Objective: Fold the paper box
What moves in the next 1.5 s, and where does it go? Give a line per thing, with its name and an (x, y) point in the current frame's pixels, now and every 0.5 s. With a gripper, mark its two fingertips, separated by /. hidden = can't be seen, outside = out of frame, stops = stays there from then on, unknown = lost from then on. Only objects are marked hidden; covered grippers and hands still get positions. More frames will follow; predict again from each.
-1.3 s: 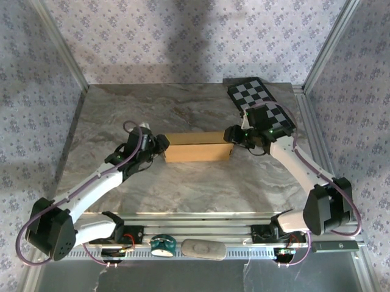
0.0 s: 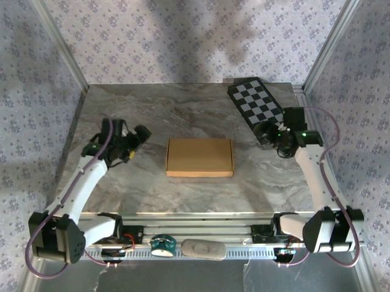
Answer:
robot's left gripper: (135, 151)/(148, 135) (99, 155)/(121, 146) (103, 146)/(124, 141) (106, 141)/(127, 137)
robot's right gripper: (257, 133)/(276, 146) (266, 145)/(287, 151) (263, 141)/(284, 144) (260, 140)/(280, 141)

